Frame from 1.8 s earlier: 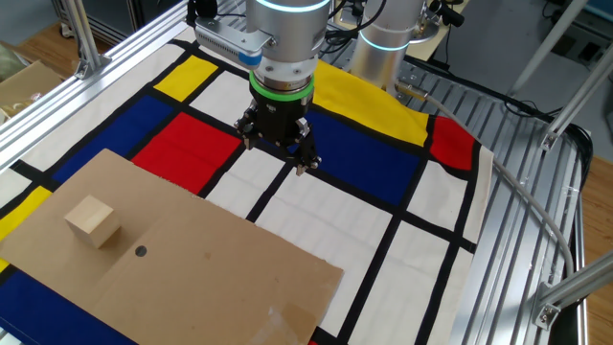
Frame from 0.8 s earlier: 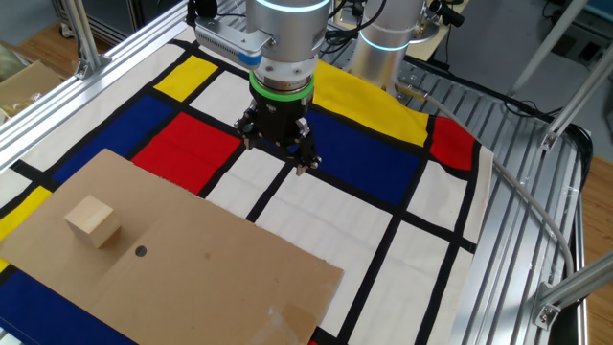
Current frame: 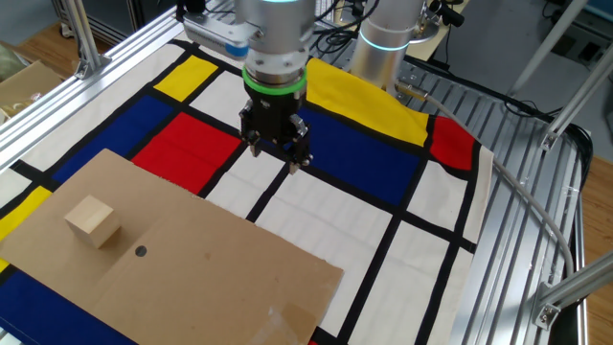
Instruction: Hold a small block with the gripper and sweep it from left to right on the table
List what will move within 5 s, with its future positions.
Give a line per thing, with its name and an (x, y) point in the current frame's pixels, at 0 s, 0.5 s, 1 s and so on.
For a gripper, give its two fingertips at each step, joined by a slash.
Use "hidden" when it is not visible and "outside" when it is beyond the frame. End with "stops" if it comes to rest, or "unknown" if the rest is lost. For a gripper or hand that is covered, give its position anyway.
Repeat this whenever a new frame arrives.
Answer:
gripper: (294, 171)/(257, 153) (280, 167)/(271, 163) (274, 165)/(274, 165) (271, 167)/(271, 167) (249, 179)/(249, 179) (217, 189)/(217, 189) (184, 195)/(184, 195) (152, 197)/(152, 197) (126, 196)/(126, 196) (107, 195)/(107, 195) (94, 193)/(94, 193)

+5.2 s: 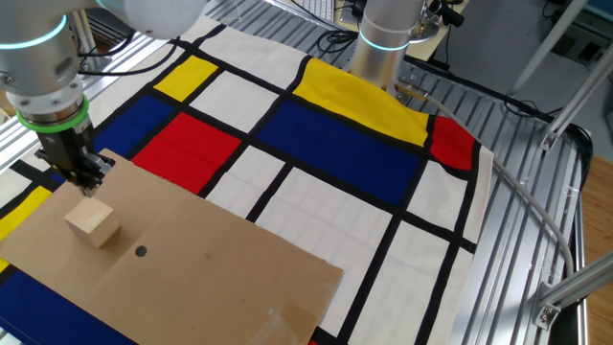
gripper: (92, 193)/(92, 193) (91, 195)/(91, 195) (82, 208)/(82, 208) (76, 213)/(76, 213) (79, 210)/(79, 210) (90, 204)/(90, 204) (85, 208)/(85, 208) (87, 206)/(87, 206) (87, 207)/(87, 207) (88, 209)/(85, 207) (95, 212)/(78, 204)

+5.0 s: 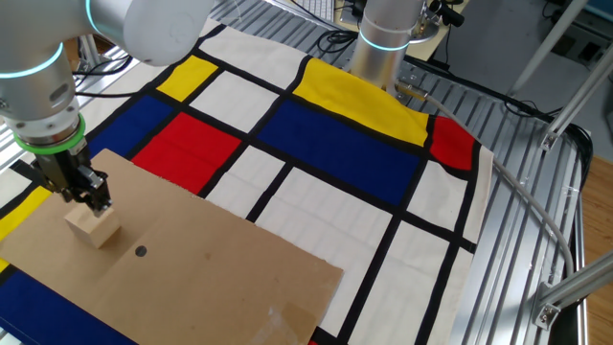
gripper: (97, 212)/(76, 203) (104, 215)/(68, 197) (103, 219)/(66, 200) (102, 223)/(68, 202) (103, 226)/(69, 204) (105, 228)/(71, 206) (108, 233)/(67, 206) (109, 235)/(69, 208) (107, 237)/(73, 215) stops

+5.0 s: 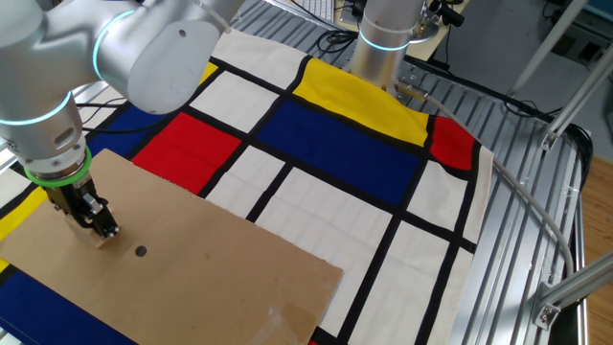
gripper: (110, 240)/(70, 215) (107, 239)/(75, 219) (107, 239)/(75, 219) (107, 238)/(76, 219) (104, 236)/(80, 221) stops

